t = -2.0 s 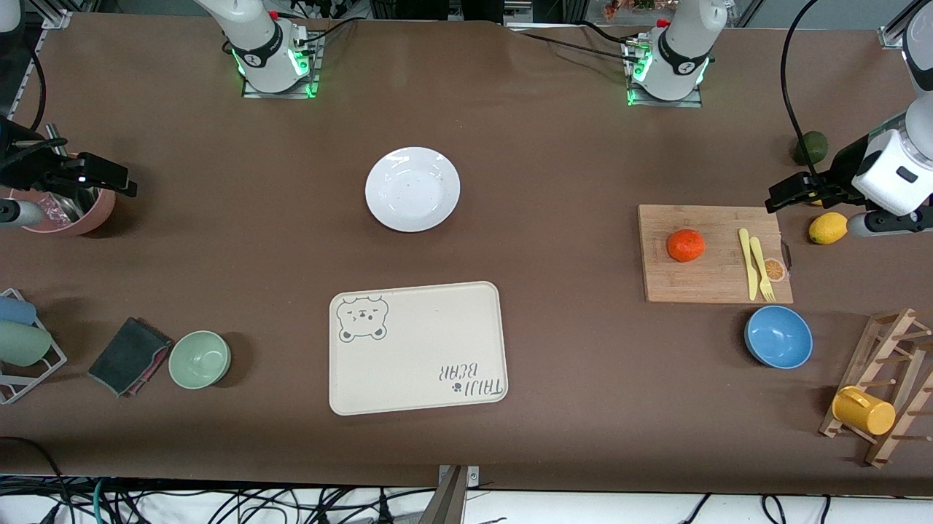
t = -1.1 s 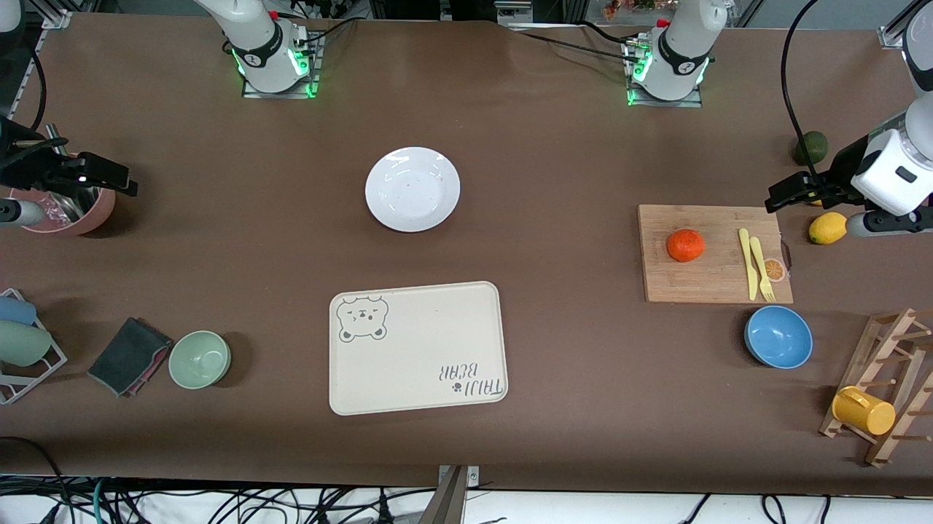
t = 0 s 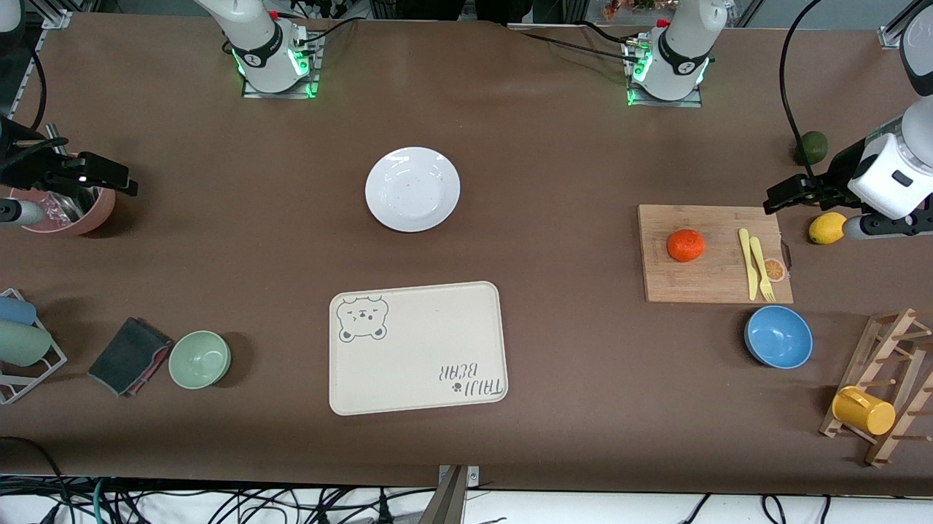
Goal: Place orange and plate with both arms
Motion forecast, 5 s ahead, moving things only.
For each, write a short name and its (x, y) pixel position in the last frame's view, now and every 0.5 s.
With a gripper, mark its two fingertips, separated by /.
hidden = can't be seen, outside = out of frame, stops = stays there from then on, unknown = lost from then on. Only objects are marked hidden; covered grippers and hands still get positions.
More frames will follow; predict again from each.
robot's left gripper: (767, 208)/(819, 205) (767, 208)/(818, 205) (766, 208)/(818, 205) (764, 210)/(815, 207) (762, 212)/(813, 208) (762, 212)/(813, 208) (724, 234)/(770, 231) (684, 257)/(725, 255) (670, 248)/(708, 246) (669, 242)/(706, 241) (667, 245)/(696, 245)

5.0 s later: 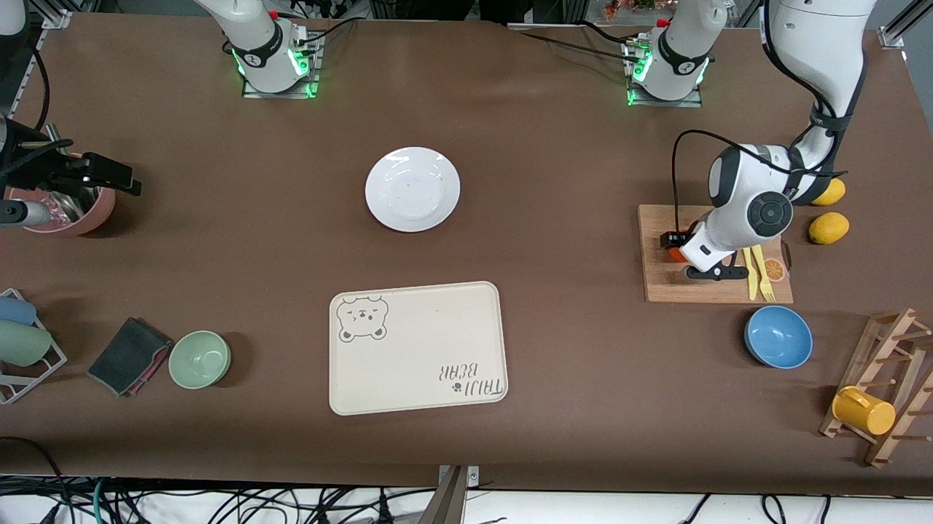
orange: (685, 245) (673, 245) (560, 224) hidden hidden hidden hidden (415, 183) stops
robot's left gripper: (667, 245)/(696, 245) (658, 246)/(687, 246) (535, 223)/(564, 217) (427, 189)/(453, 176) (395, 179)/(420, 168) (398, 187)/(431, 175) (466, 195)/(501, 172) (601, 248)/(643, 231) (712, 261)/(755, 256) (759, 262)/(807, 256) (768, 209)/(822, 207)
robot's right gripper: (83, 192)/(136, 190) (83, 192)/(136, 190) (82, 192)/(136, 190) (82, 192)/(136, 190) (82, 192)/(136, 190) (82, 192)/(136, 190) (89, 192)/(141, 189) (161, 194)/(201, 187) (230, 205)/(262, 194) (271, 199)/(292, 183) (295, 195)/(310, 177)

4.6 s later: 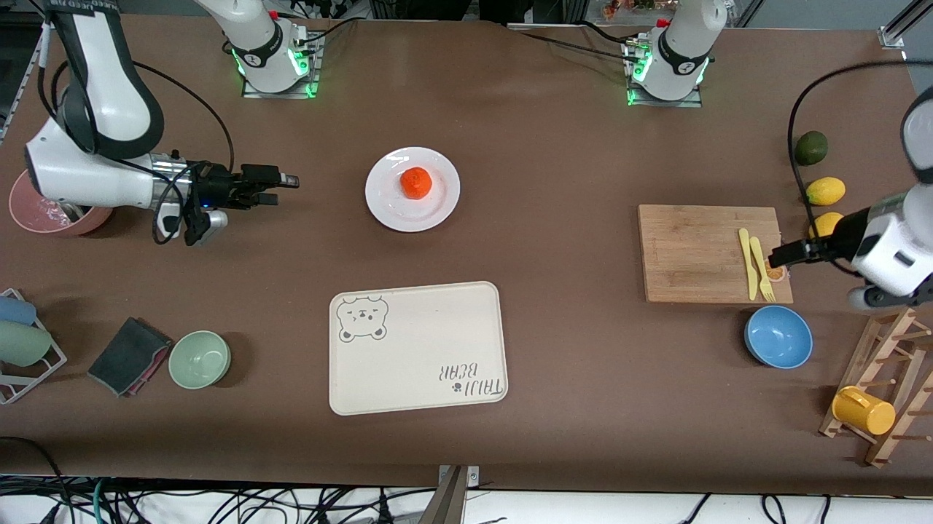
robot's left gripper: (772, 260)/(822, 254) (769, 202)/(824, 200) (775, 190)/(830, 194) stops
robot's right gripper: (279, 199)/(298, 182) (301, 195)/(314, 177) (320, 198)/(331, 181) (340, 204)/(351, 188) (357, 207)/(367, 193) (366, 207)/(376, 196) (369, 207)/(376, 198) (370, 207)/(376, 200) (376, 207)/(382, 201) stops

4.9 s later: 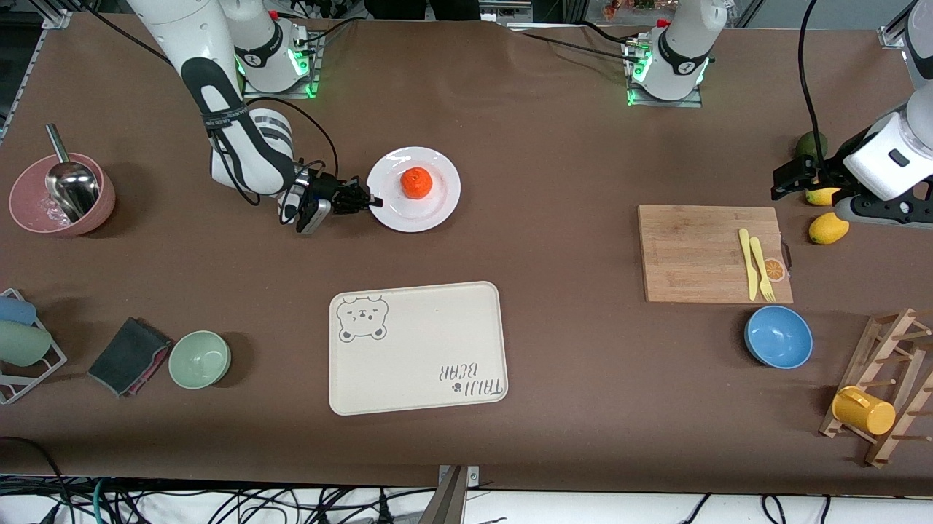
orange: (415, 183) (417, 184) (418, 185) (420, 205) (423, 233) (418, 265) (406, 303) (402, 325) stops
white plate: (413, 189) (414, 190) (415, 191) (416, 211) (418, 238) (413, 271) (400, 309) (396, 331) stops
robot's right gripper: (381, 205)/(383, 202) (383, 203)/(383, 202) (383, 203)/(383, 202) (382, 209)/(383, 208) (380, 239)/(381, 238) (376, 289)/(377, 289) (352, 329)/(353, 328) (360, 338)/(361, 338) (358, 341)/(362, 340) (340, 342)/(353, 335) (290, 322)/(311, 309)

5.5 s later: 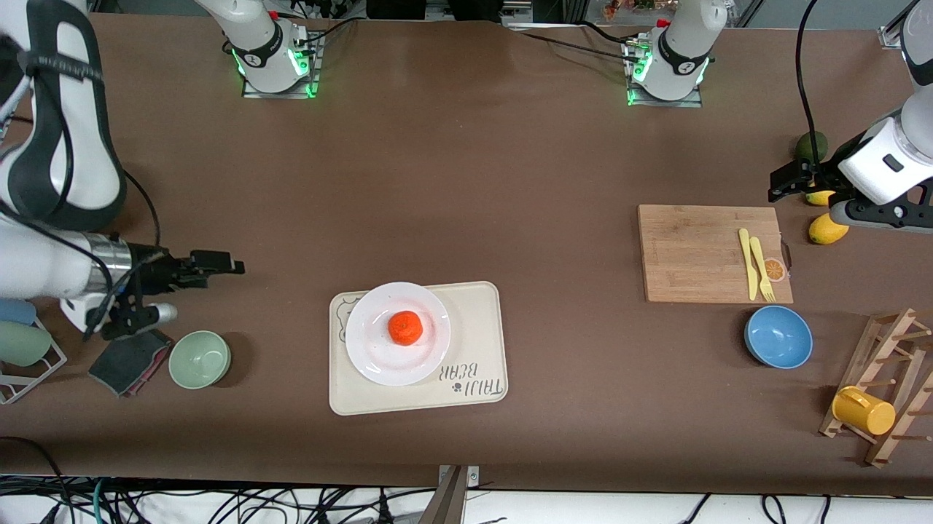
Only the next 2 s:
robot's right gripper: (209, 283)/(243, 269) (159, 240)/(204, 228) (126, 195)/(177, 185) (100, 180)/(156, 172) (94, 172)/(151, 164)

